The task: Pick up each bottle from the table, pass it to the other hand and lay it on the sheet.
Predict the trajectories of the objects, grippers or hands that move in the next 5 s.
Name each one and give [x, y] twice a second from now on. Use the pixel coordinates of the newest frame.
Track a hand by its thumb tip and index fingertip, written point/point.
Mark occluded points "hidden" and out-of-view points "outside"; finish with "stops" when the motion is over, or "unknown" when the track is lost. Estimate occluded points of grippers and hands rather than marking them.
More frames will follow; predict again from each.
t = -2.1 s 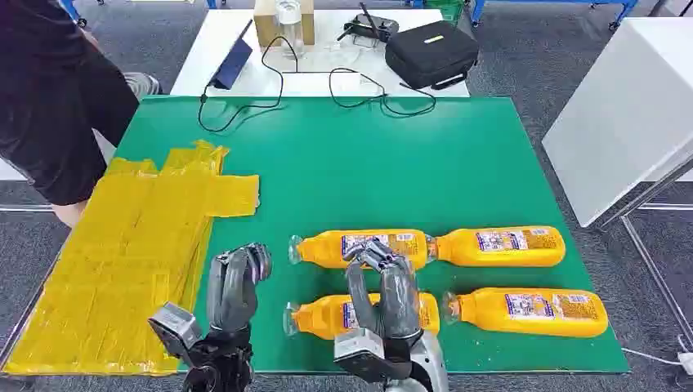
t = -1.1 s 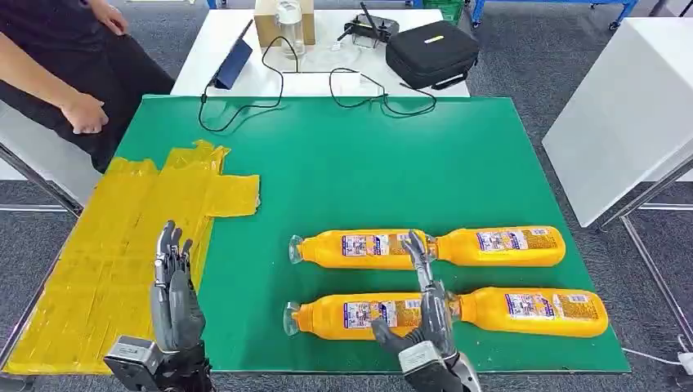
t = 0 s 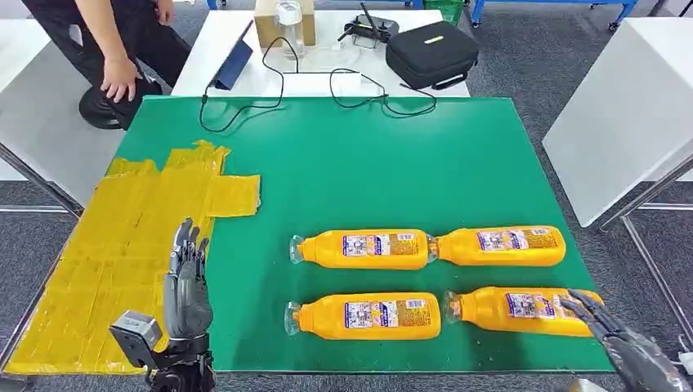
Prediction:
orange detergent bottle: [528, 311] [528, 311] [528, 311] [528, 311] [528, 311] [528, 310] [525, 306] [521, 298] [526, 297] [539, 301] [552, 306]
left robot hand: [187, 266]/[188, 219] [190, 267]/[192, 220] [194, 267]/[195, 221] [196, 267]/[198, 221] [199, 266]/[201, 222] [201, 269]/[203, 225] [200, 269]/[203, 226] [201, 270]/[203, 227] [200, 271]/[202, 228] stops
right robot hand: [574, 387]/[561, 300] [590, 387]/[595, 313] [606, 388]/[629, 325] [589, 369]/[609, 312] [555, 343]/[561, 289] [545, 349]/[551, 296] [549, 345]/[556, 291] [536, 325]/[545, 275] [539, 323]/[548, 272] [554, 332]/[561, 279] [569, 341]/[574, 285]
human hand on the right: [160, 19]/[168, 24] [170, 37]/[178, 36] [179, 54]/[189, 48] [183, 60]/[193, 53] [184, 60]/[194, 52] [184, 60]/[194, 52] [183, 60]/[194, 52] [182, 62]/[193, 54] stops

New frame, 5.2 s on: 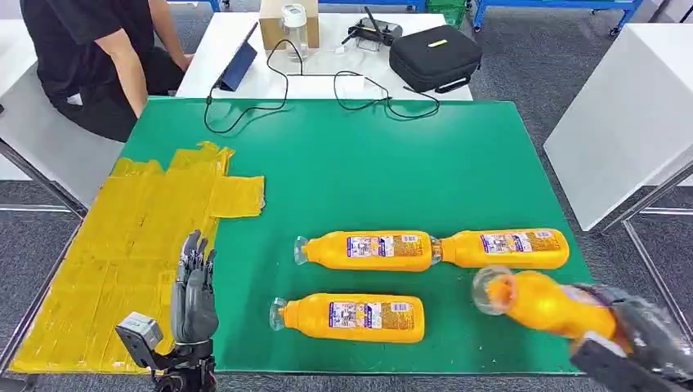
orange detergent bottle: [558, 308] [513, 214] [455, 134] [366, 115] [343, 114] [308, 119] [266, 129] [232, 146] [212, 175] [202, 187] [199, 187]
left robot hand: [196, 273]/[196, 231] [210, 212]/[199, 172] [224, 161]/[203, 123] [234, 152]/[215, 115] [250, 156]/[236, 113] [254, 163]/[238, 121] [249, 171]/[228, 135] [240, 184]/[216, 153] [226, 204]/[202, 177] [218, 213]/[194, 187] [210, 214]/[192, 188]
right robot hand: [575, 344]/[579, 288] [515, 251]/[536, 204] [451, 172]/[481, 131] [381, 153]/[395, 112] [358, 152]/[377, 118] [323, 155]/[348, 126] [281, 162]/[310, 136] [248, 177]/[281, 151] [229, 204]/[263, 173] [219, 217]/[253, 184] [217, 221]/[250, 186]

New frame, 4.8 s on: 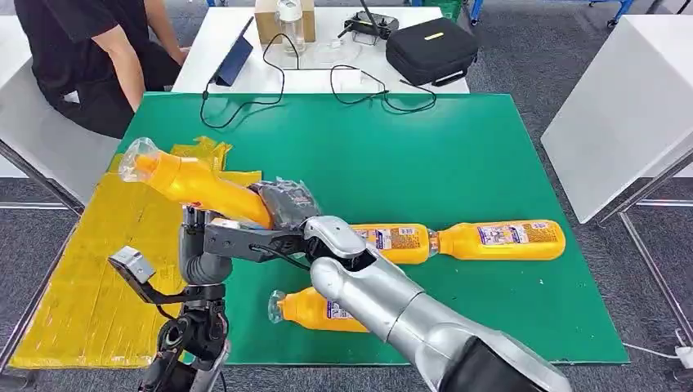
orange detergent bottle: [200, 187] [198, 187] [198, 187] [198, 187] [199, 187] [204, 185] [214, 181] [221, 175] [228, 166] [291, 127] [424, 133]
left robot hand: [217, 214]/[193, 188] [201, 212]/[191, 188] [194, 210]/[188, 187] [194, 209]/[186, 187] [195, 210]/[187, 187] [201, 209]/[192, 186] [212, 205]/[202, 181] [218, 199]/[208, 175] [213, 198]/[203, 171] [187, 194]/[174, 153] [162, 205]/[148, 160]
right robot hand: [218, 220]/[251, 185] [217, 222]/[249, 187] [215, 223]/[248, 188] [214, 224]/[248, 189] [215, 224]/[248, 189] [219, 222]/[253, 187] [228, 214]/[261, 179] [233, 206]/[264, 173] [238, 200]/[271, 165] [285, 174]/[330, 130] [380, 171]/[454, 133]

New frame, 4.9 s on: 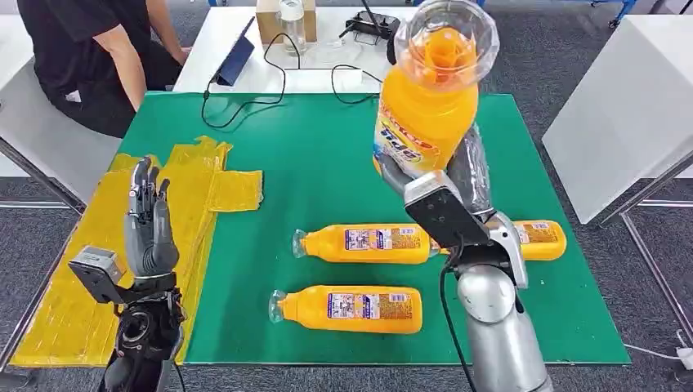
orange detergent bottle: [427, 117] [407, 194] [366, 244] [368, 243] [389, 237] [392, 232] [396, 226] [398, 223] [409, 228] [412, 226] [410, 223]
left robot hand: [161, 201]/[144, 158] [175, 227]/[173, 173] [215, 262]/[223, 204] [204, 256]/[216, 200] [196, 243]/[205, 192] [203, 240]/[207, 192] [210, 238]/[210, 193] [208, 236]/[204, 212] [202, 237]/[198, 220] [184, 248]/[194, 187] [155, 247]/[193, 173]
right robot hand: [382, 158]/[457, 117] [368, 222]/[437, 193] [347, 269]/[401, 237] [359, 281]/[401, 225] [371, 273]/[424, 222] [373, 265]/[430, 221] [374, 257]/[435, 220] [375, 253]/[439, 219] [381, 255]/[447, 225] [384, 252]/[451, 225] [384, 250]/[450, 223]

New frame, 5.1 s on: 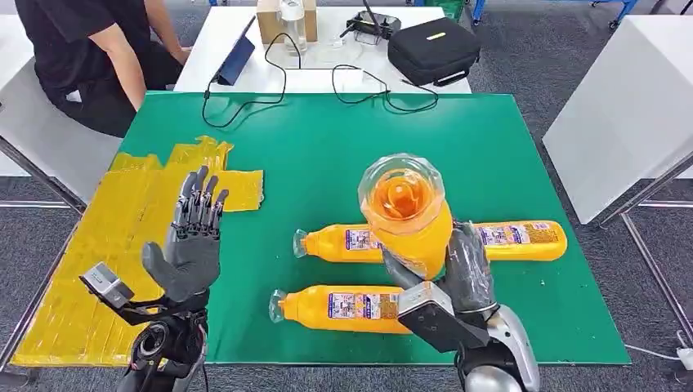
orange detergent bottle: [409, 222] [406, 217] [404, 210] [351, 190] [276, 198] [231, 206] [222, 210] [218, 215] [200, 219] [189, 223] [181, 226]
left robot hand: [148, 245]/[193, 173] [185, 248]/[194, 173] [223, 254]/[195, 174] [240, 245]/[207, 167] [243, 248]/[206, 177] [242, 257]/[197, 187] [240, 258]/[193, 185] [234, 253]/[190, 180] [227, 242]/[188, 170] [224, 244]/[183, 176] [215, 244]/[175, 192]
right robot hand: [383, 250]/[449, 222] [380, 244]/[447, 218] [377, 238]/[444, 213] [340, 230]/[386, 194] [288, 242]/[315, 195] [254, 248]/[276, 202] [246, 249]/[267, 208] [241, 250]/[262, 215] [222, 255]/[246, 218] [212, 260]/[237, 222] [215, 260]/[239, 217]

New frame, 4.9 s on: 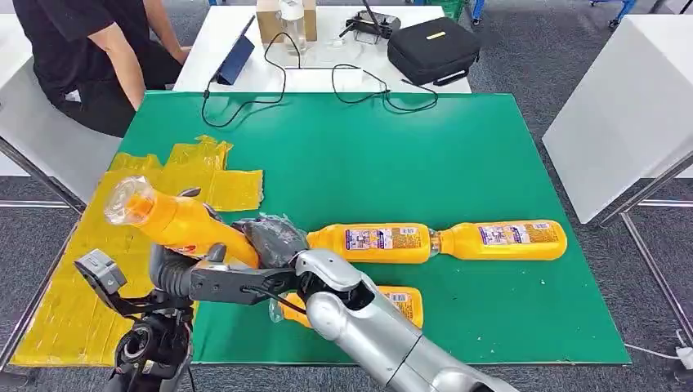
orange detergent bottle: [184, 226] [166, 227] [149, 227] [134, 227] [165, 256] [171, 253] [170, 243] [171, 242] [173, 244] [159, 203] [141, 152]
orange detergent bottle: [348, 310] [348, 310] [348, 310] [348, 310] [348, 310] [348, 309] [348, 309] [349, 309] [351, 309] [349, 282] [345, 249]
left robot hand: [219, 246]/[180, 193] [202, 239]/[157, 190] [185, 232]/[134, 188] [175, 230]/[123, 191] [198, 266]/[186, 218] [207, 271]/[191, 220] [212, 268]/[183, 217] [183, 256]/[149, 207] [146, 242]/[110, 194] [153, 242]/[123, 190] [170, 246]/[149, 188]
right robot hand: [208, 263]/[232, 224] [243, 248]/[267, 191] [278, 234]/[302, 157] [303, 246]/[319, 166] [306, 299]/[309, 214] [314, 319]/[317, 246] [323, 330]/[331, 273] [331, 331]/[343, 281] [338, 330]/[355, 284] [340, 310]/[360, 259] [342, 285]/[363, 227]
human hand on the left: outside outside outside outside outside outside outside outside [174, 206]/[161, 233] [163, 178]/[154, 202] [150, 143]/[145, 165]

